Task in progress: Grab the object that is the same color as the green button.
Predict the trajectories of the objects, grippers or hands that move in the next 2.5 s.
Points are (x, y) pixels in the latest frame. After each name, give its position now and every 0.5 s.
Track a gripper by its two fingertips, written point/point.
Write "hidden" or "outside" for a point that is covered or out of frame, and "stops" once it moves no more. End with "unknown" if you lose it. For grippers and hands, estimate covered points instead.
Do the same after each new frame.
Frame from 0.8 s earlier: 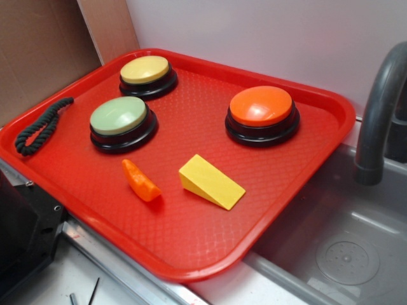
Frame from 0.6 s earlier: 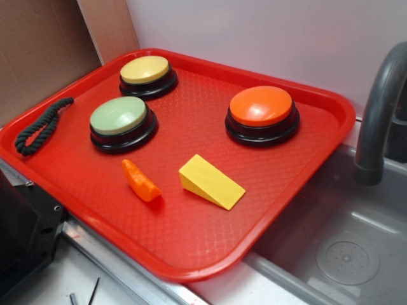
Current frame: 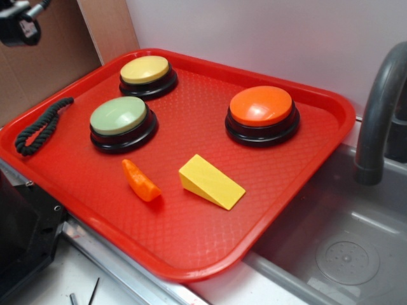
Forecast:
robot's right gripper: outside/(24, 38) (9, 94)/(53, 90) (17, 123)/(49, 128) (22, 121)/(52, 131) (43, 138)/(69, 144) (38, 136)/(51, 140)

